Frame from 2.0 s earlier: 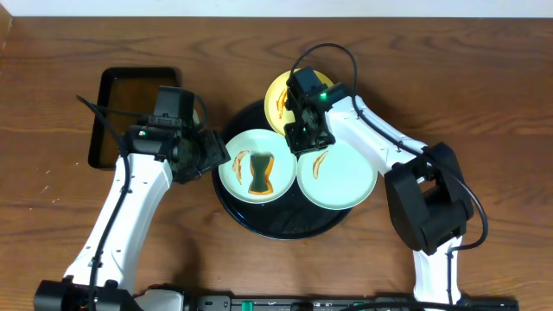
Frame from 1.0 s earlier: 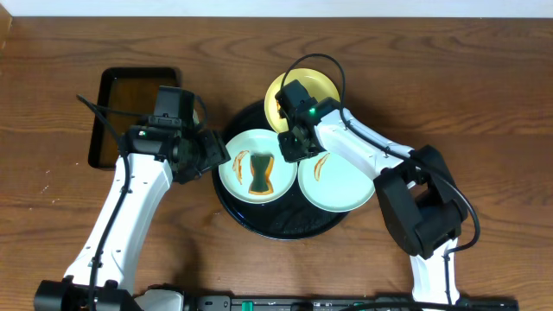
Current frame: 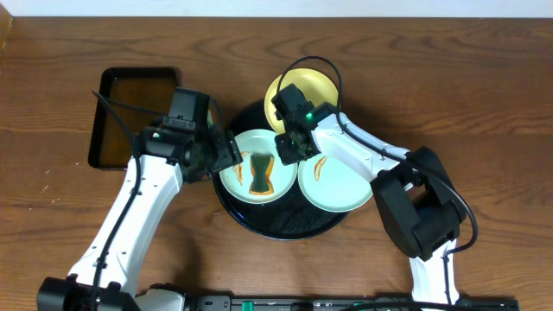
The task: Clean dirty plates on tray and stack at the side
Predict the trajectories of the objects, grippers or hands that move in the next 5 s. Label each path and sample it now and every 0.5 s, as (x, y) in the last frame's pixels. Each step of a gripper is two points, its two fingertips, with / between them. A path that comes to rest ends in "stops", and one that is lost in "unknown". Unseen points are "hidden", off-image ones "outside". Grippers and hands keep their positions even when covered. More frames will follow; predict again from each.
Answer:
orange and green sponge: (261, 174) (261, 174) (262, 174) (263, 175) (259, 166) (255, 157) (254, 152) (257, 155) (234, 156) (236, 147) (249, 173)
robot's left gripper: (209, 165)/(238, 154) (237, 172)/(265, 168) (255, 176)/(277, 175) (261, 175)/(265, 175) (248, 169)/(249, 169) (226, 154)/(228, 154) (253, 146)/(255, 146) (250, 150)/(252, 150) (225, 154)/(227, 154) (231, 144)/(233, 144) (242, 175)/(244, 174)

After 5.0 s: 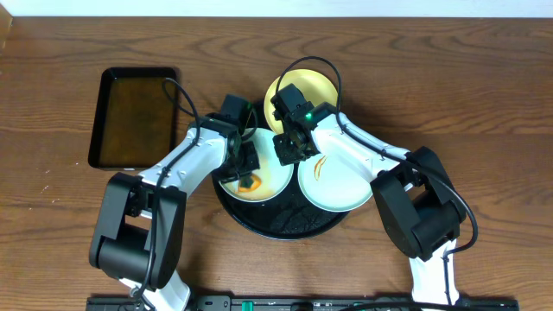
orange and green sponge: (249, 173) (228, 167) hidden (126, 126) stops
pale green plate: (254, 165) (253, 165) (255, 166) (267, 156) (272, 145) (268, 139) (264, 132) (266, 141) (300, 121) (383, 95) (391, 110)
robot's left gripper: (242, 175)/(244, 174) (216, 168)/(218, 168) (173, 124)/(175, 123) (118, 117)/(119, 116) (116, 122)/(117, 121) stops
robot's right gripper: (289, 155)/(289, 155) (288, 155)/(288, 155) (291, 156)/(291, 156) (301, 135)/(301, 135) (301, 121)/(301, 121) (289, 110)/(289, 110) (266, 108)/(266, 108) (272, 125)/(272, 125) (339, 98)/(339, 98) (440, 102)/(440, 102) (429, 114)/(447, 124)

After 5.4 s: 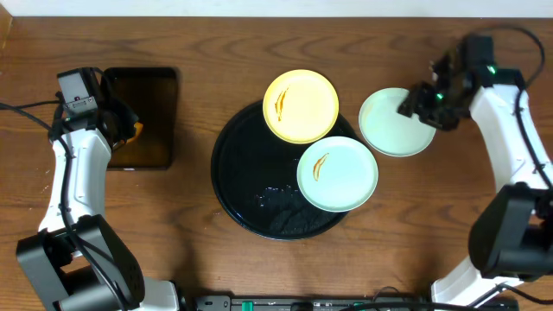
orange and green sponge: (130, 126) (130, 127) (130, 128) (130, 128) (130, 128) (144, 128) (176, 129) (193, 135) stops
yellow plate: (301, 106) (301, 106) (301, 106) (299, 106) (284, 120) (263, 146) (255, 154) stops
robot's left gripper: (118, 122)/(120, 121) (119, 124)/(120, 122) (119, 124)/(120, 122) (119, 124)/(120, 122) (119, 124)/(120, 123) (122, 123)/(123, 122) (173, 126)/(175, 125) (188, 131)/(189, 130) stops
robot's right gripper: (396, 108)/(418, 116) (329, 82)/(366, 80) (324, 114)/(347, 119) (323, 124)/(336, 127) (309, 126)/(313, 127) (289, 141)/(293, 141) (291, 147)/(291, 147) (284, 157)/(296, 156) (272, 127)/(286, 117) (274, 133)/(283, 125) (281, 132)/(281, 132)

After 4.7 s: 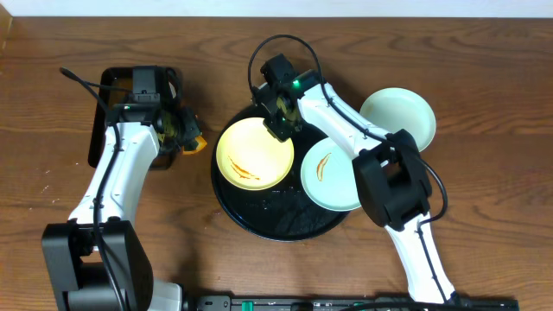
orange and green sponge: (193, 136) (194, 136) (205, 138) (223, 142) (240, 150) (249, 152) (255, 152) (248, 149) (221, 141) (220, 142) (225, 148)
robot's left gripper: (187, 132)/(188, 132) (187, 133)/(188, 132) (198, 134)/(200, 134) (217, 138)/(219, 137) (238, 146)/(240, 146) (245, 145)/(247, 144) (260, 150)/(261, 149) (234, 153)/(235, 153) (212, 140)/(213, 140) (240, 139)/(241, 139) (225, 148)/(227, 147)
robot's right gripper: (277, 134)/(283, 129) (285, 140)/(285, 140) (291, 150)/(291, 150) stops

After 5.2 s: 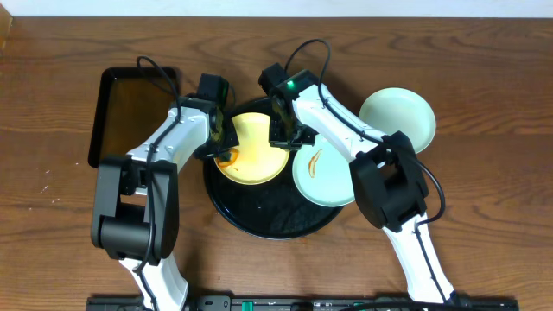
orange and green sponge: (226, 150) (227, 143) (238, 145) (238, 151) (227, 141) (230, 127) (241, 135) (245, 143) (217, 128) (184, 138) (141, 122)
yellow plate: (251, 149) (252, 146) (253, 145) (253, 145) (253, 145) (254, 144) (255, 144) (255, 144) (255, 144) (256, 144) (264, 129)
robot's left gripper: (218, 148)/(219, 147) (194, 126)/(195, 126) (233, 143)/(235, 142) (229, 156)/(231, 155) (219, 136)/(221, 136) (214, 111)/(216, 111) (240, 131)/(242, 131) (238, 141)/(240, 141) (203, 122)/(205, 122) (163, 95)/(165, 95) (128, 115)/(129, 114)
robot's right gripper: (290, 149)/(290, 149) (292, 150)/(292, 150) (293, 149)/(293, 149) (294, 149)/(294, 149) (291, 149)/(291, 149) (294, 148)/(294, 148) (294, 148)/(294, 148) (295, 148)/(295, 148) (295, 148)/(295, 148) (294, 145)/(294, 145) (298, 113)/(298, 113)

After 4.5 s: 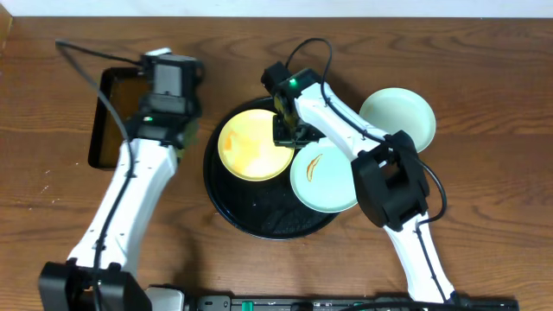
orange and green sponge: (184, 138) (141, 122) (141, 121) (146, 124) stops
yellow plate: (256, 144) (264, 129) (270, 122) (272, 106) (269, 109) (298, 103) (360, 98) (388, 107) (395, 119) stops
robot's left gripper: (163, 95)/(165, 95) (128, 115)/(129, 114) (128, 111)/(129, 110) (134, 118)/(136, 117) stops
robot's right gripper: (294, 145)/(294, 145) (298, 113)/(298, 113) (296, 101)/(296, 101) (288, 84)/(288, 84) (284, 78)/(284, 78) (330, 95)/(330, 95) (412, 92)/(412, 92) (419, 107)/(446, 119) (403, 128)/(426, 138) (359, 173)/(387, 174) (362, 194)/(387, 196)

